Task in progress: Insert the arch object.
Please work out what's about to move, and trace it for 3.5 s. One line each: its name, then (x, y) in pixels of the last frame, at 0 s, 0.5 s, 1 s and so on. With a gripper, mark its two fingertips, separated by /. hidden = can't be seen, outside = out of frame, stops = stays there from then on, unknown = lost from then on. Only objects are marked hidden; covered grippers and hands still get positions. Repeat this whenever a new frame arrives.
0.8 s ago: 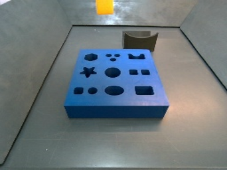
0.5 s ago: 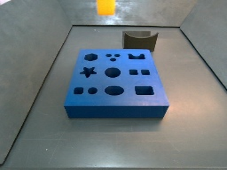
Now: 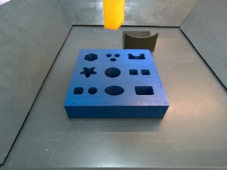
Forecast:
yellow arch block: (114, 12) (113, 17) (111, 21) (110, 27) (122, 29) (133, 35) (137, 39) (139, 41)
gripper: outside outside (117, 14)/(109, 8) (112, 24)/(109, 18) (123, 26)/(121, 20) (135, 33)/(133, 27) (142, 38)/(141, 32) (141, 41)/(139, 35)

